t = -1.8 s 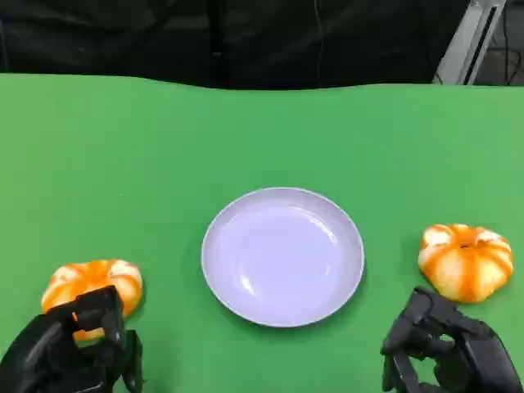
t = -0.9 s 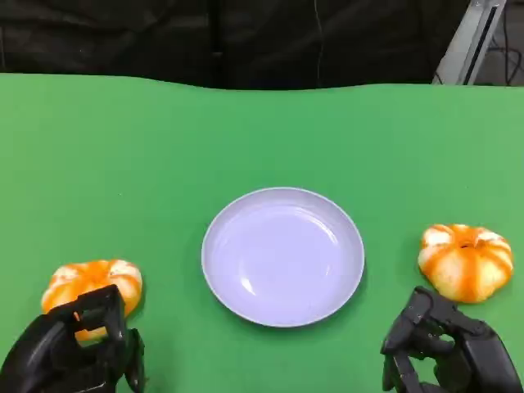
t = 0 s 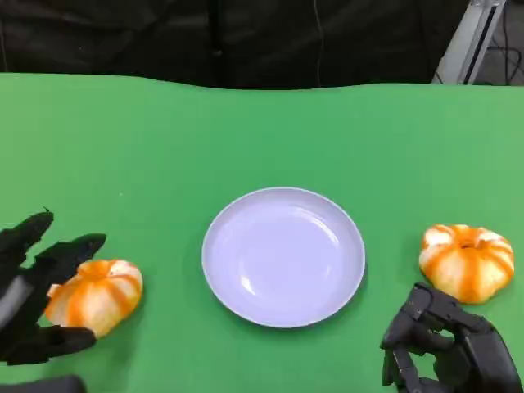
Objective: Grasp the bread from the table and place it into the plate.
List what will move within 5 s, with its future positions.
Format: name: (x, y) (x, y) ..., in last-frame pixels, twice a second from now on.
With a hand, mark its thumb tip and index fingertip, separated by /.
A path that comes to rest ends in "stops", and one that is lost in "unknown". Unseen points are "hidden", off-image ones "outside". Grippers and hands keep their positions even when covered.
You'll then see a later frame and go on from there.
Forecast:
orange striped bread roll: (93, 298) (93, 298) (95, 295) (98, 292) (99, 289) (101, 279) (103, 270) (111, 236) (184, 208) (244, 203) (259, 231)
hand on the left: (94, 337)/(105, 237) (93, 344)/(105, 254) (88, 336)/(104, 259) (86, 329)/(104, 263) (89, 325)/(105, 261) (96, 315)/(105, 256) (102, 305)/(105, 251) (117, 275)/(112, 219) (184, 250)/(183, 191) (235, 246)/(243, 187) (242, 271)/(264, 217)

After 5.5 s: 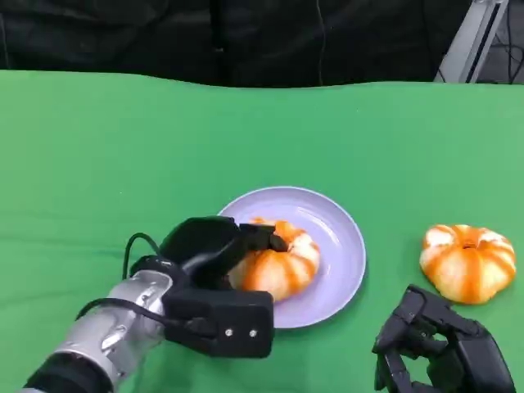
orange striped bread roll: (274, 260) (278, 239) (281, 219) (276, 219) (287, 211) stops
lavender round plate: (284, 257) (288, 246) (292, 236) stops
hand on the left: (250, 295)/(286, 247) (260, 292)/(287, 226) (271, 290)/(288, 205) (274, 271)/(289, 214) (286, 251)/(287, 237) (282, 247)/(282, 240) (272, 242)/(277, 236) (233, 261)/(254, 237) (188, 294)/(217, 251) (143, 348)/(145, 327) (113, 383)/(99, 375)

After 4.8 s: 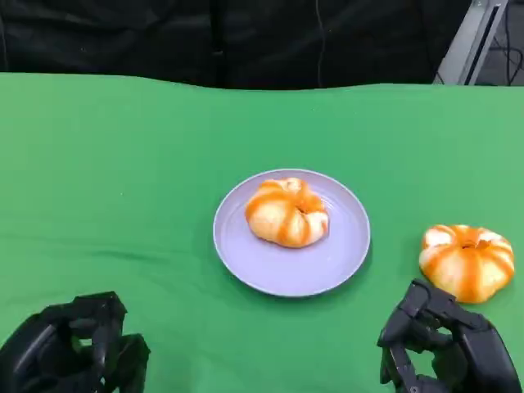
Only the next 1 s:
hand on the left: (116, 381)/(102, 373) (109, 386)/(94, 380) (111, 385)/(96, 378)

